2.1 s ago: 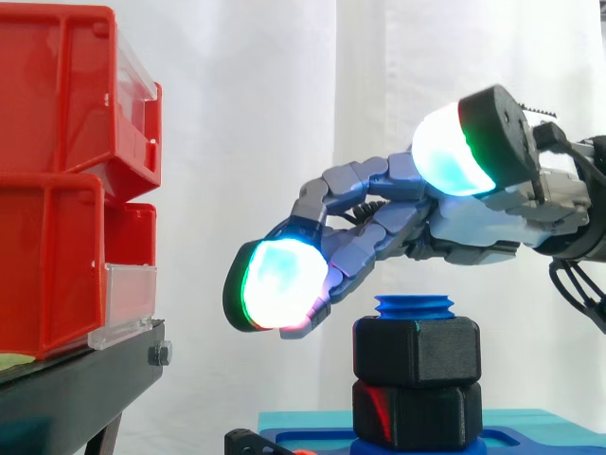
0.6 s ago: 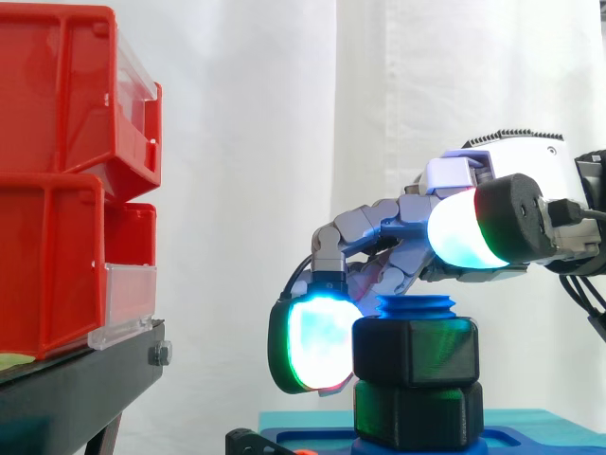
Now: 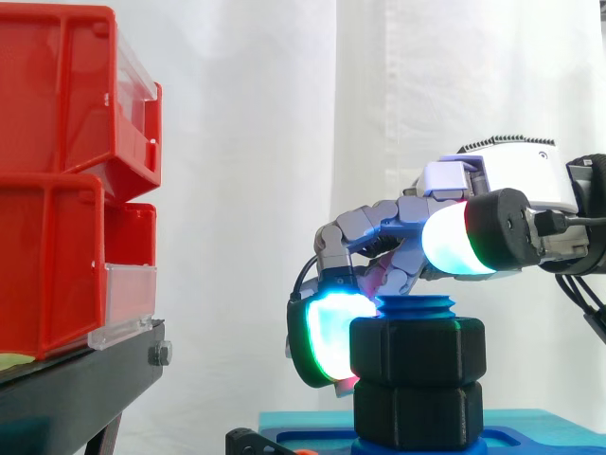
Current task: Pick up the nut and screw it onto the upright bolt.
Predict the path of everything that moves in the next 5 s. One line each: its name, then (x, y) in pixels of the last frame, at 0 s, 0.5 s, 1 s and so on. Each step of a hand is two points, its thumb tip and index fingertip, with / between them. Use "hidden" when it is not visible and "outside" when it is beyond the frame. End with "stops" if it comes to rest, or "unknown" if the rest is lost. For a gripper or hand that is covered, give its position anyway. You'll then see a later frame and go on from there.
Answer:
robot hand with glowing fingertips: (435, 241)/(348, 368) (438, 224)/(381, 356) (438, 167)/(326, 302) (437, 124)/(279, 263) (437, 145)/(272, 295) (466, 219)/(306, 369) (475, 249)/(320, 388) (476, 256)/(331, 389) (474, 254)/(331, 387) (479, 270)/(338, 395) (485, 285)/(353, 406)

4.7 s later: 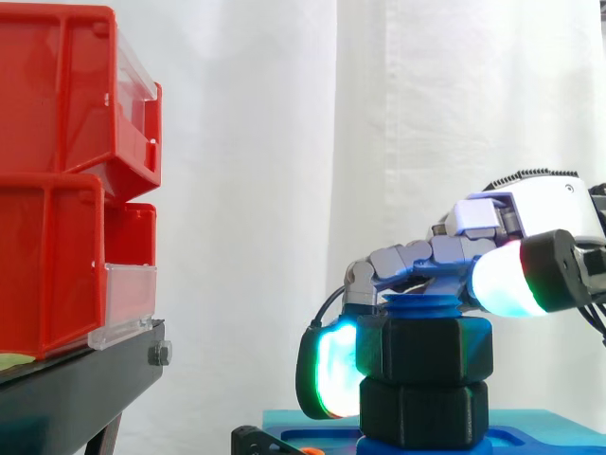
robot hand with glowing fingertips: (484, 281)/(345, 402) (486, 288)/(358, 409) (483, 281)/(362, 405) (480, 275)/(365, 400) (479, 269)/(343, 394) (472, 235)/(326, 355) (465, 132)/(331, 246) (534, 94)/(411, 205) (548, 101)/(430, 211) (543, 104)/(454, 230) (520, 78)/(448, 208)

